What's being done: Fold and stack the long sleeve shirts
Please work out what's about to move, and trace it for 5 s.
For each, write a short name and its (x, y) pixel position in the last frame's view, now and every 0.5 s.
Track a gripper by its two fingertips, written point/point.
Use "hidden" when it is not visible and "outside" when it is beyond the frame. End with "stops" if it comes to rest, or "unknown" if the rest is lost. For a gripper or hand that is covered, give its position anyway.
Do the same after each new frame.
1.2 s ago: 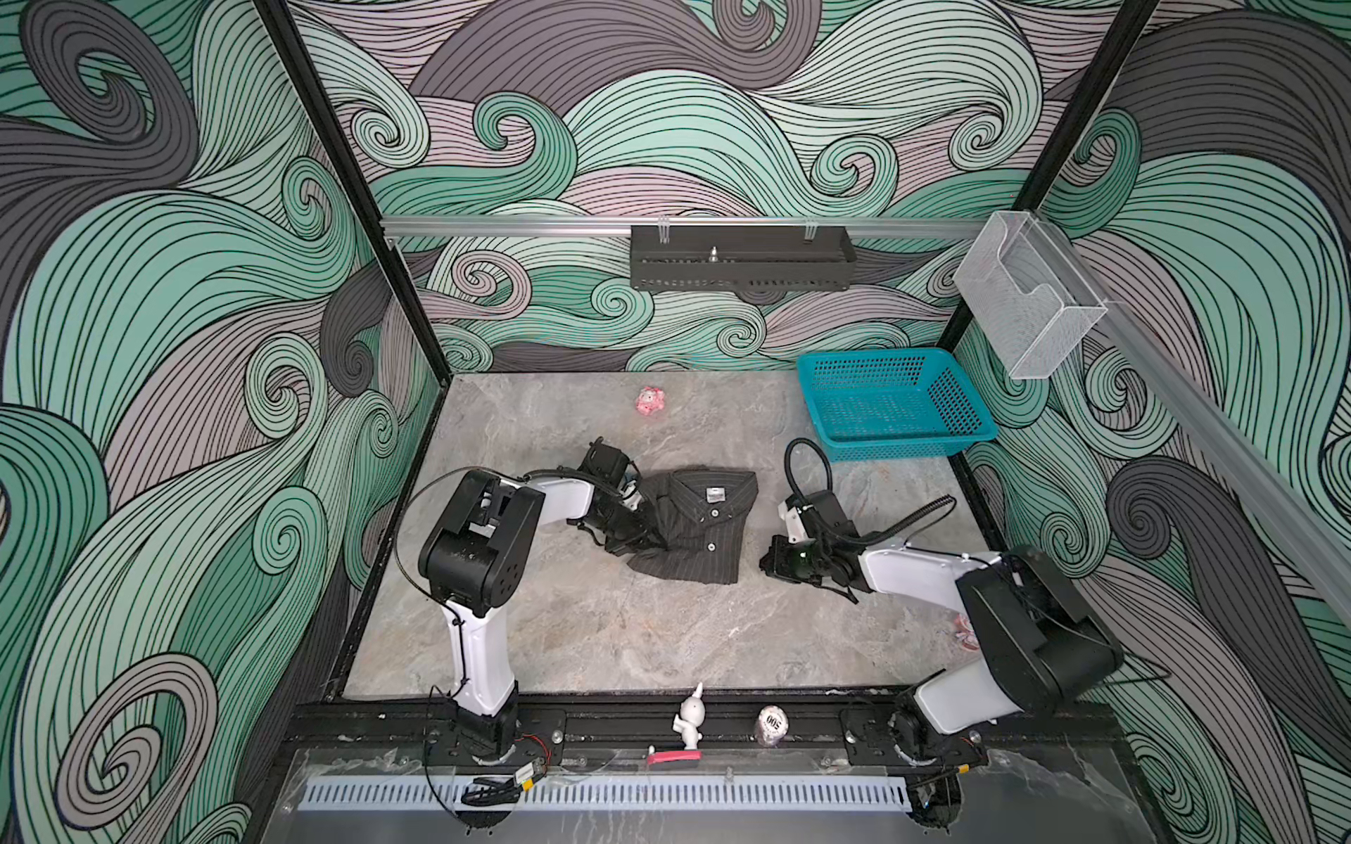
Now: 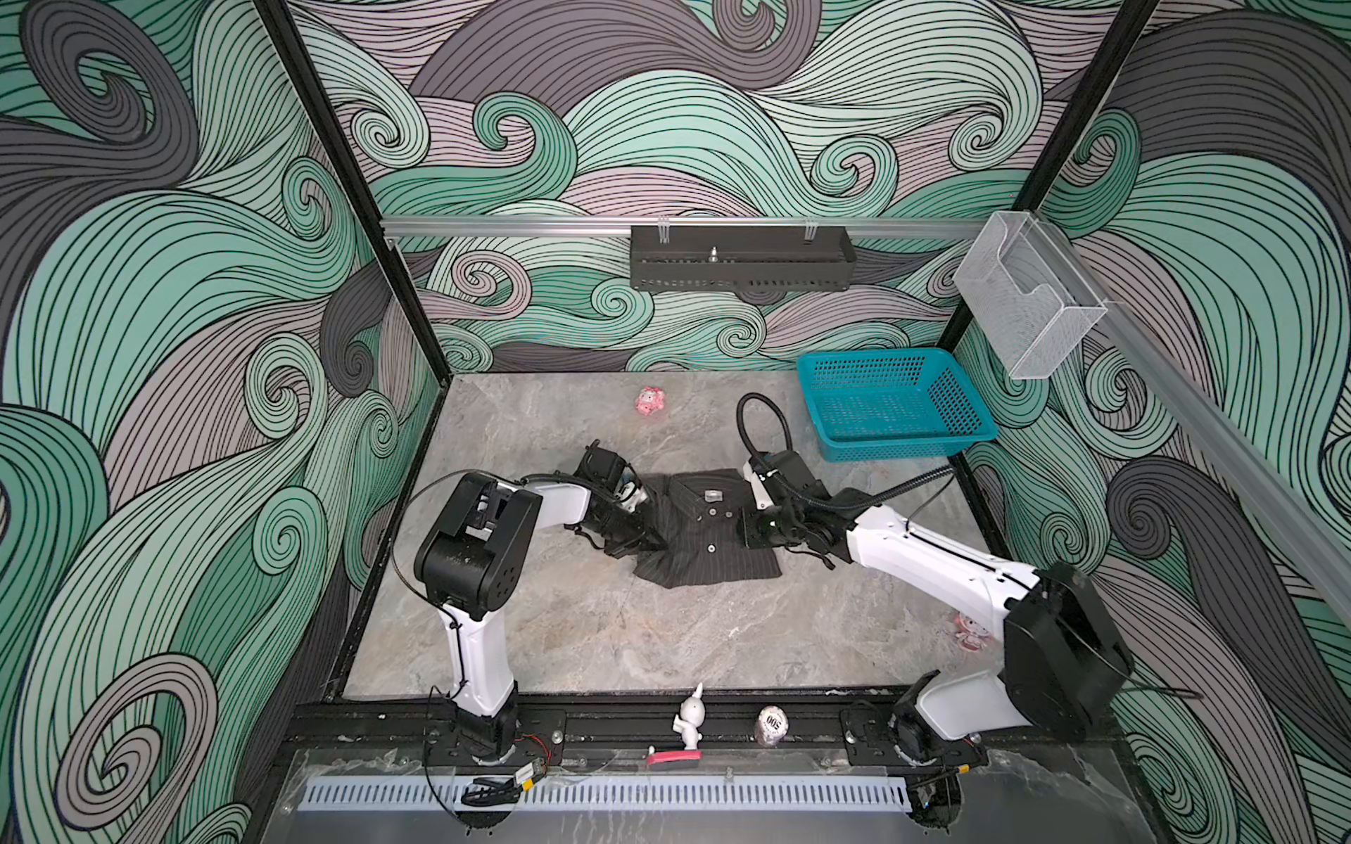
dark pinstriped shirt: (703, 530) (699, 530) (697, 530) (697, 530) (695, 530) (686, 519) (677, 519) (673, 518) (673, 518) (628, 515) (579, 506)
robot's left gripper: (660, 551)/(661, 551) (624, 558)/(652, 546) (621, 532)/(650, 521) (626, 514)/(654, 504) (635, 520)/(653, 514) (640, 489)/(640, 489) (616, 507)/(616, 507) (586, 509)/(605, 502) (629, 491)/(660, 486) (643, 532)/(680, 527) (553, 515)/(593, 516)
robot's right gripper: (737, 529)/(740, 529) (765, 548)/(783, 551) (747, 502)/(768, 505) (741, 492)/(761, 496) (739, 492)/(747, 493) (727, 482)/(728, 482) (710, 473)/(710, 473) (698, 476)/(706, 474) (730, 468)/(755, 462) (763, 490)/(790, 485) (764, 500)/(789, 495)

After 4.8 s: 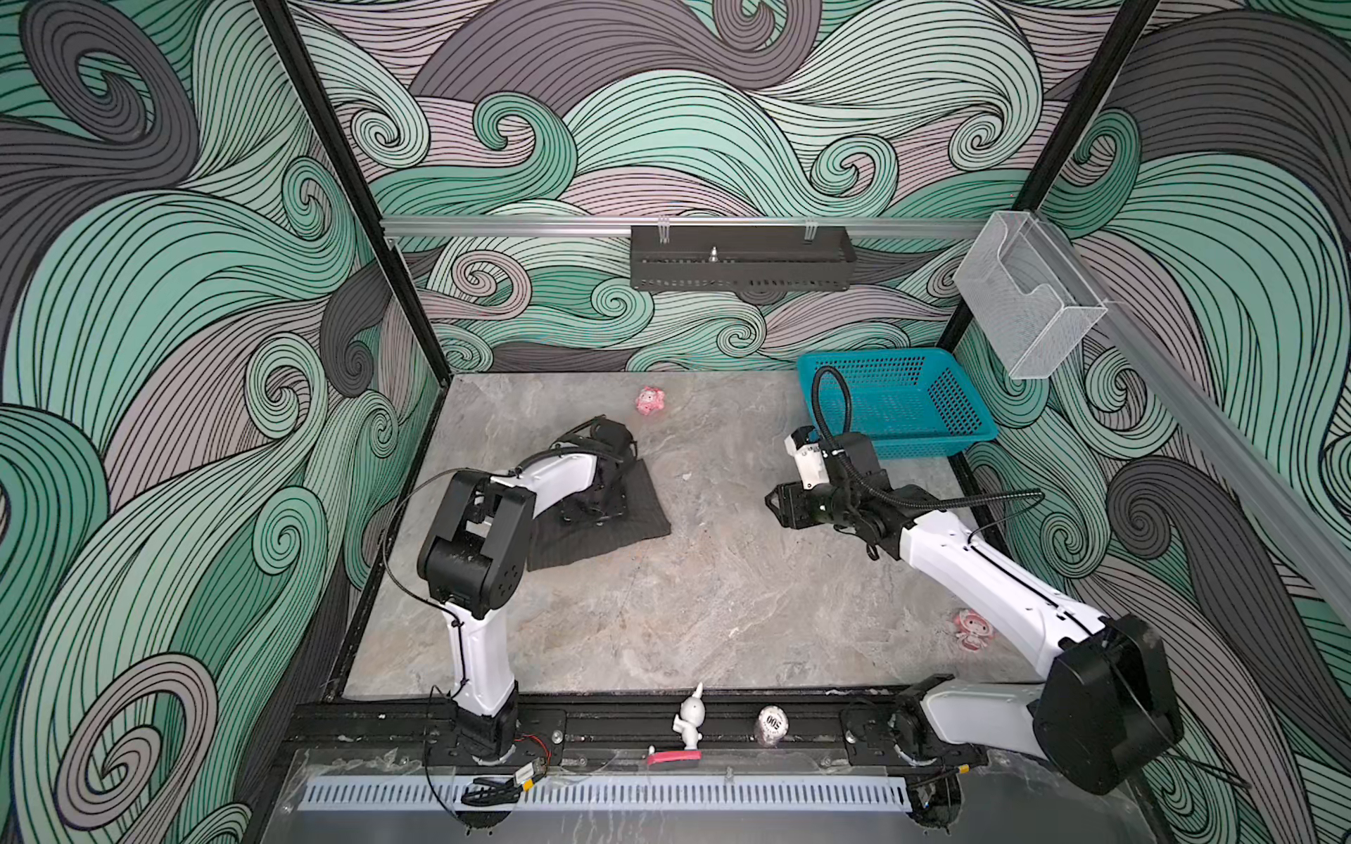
dark pinstriped shirt: (593, 513) (566, 500) (556, 492) (544, 465) (521, 420) stops
robot's left gripper: (576, 522)/(614, 518) (538, 500)/(580, 504) (521, 529)/(570, 517) (518, 490)/(561, 480) (493, 447)/(534, 442) (475, 434)/(526, 427) (458, 525)/(506, 500) (454, 523)/(499, 498) (479, 503)/(527, 490) stops
robot's right gripper: (766, 501)/(792, 496) (760, 498)/(784, 493) (754, 498)/(778, 494) (750, 503)/(772, 499) (738, 503)/(760, 501) (777, 499)/(809, 494) (865, 503)/(916, 509) (847, 496)/(894, 500) (842, 479)/(892, 483) stops

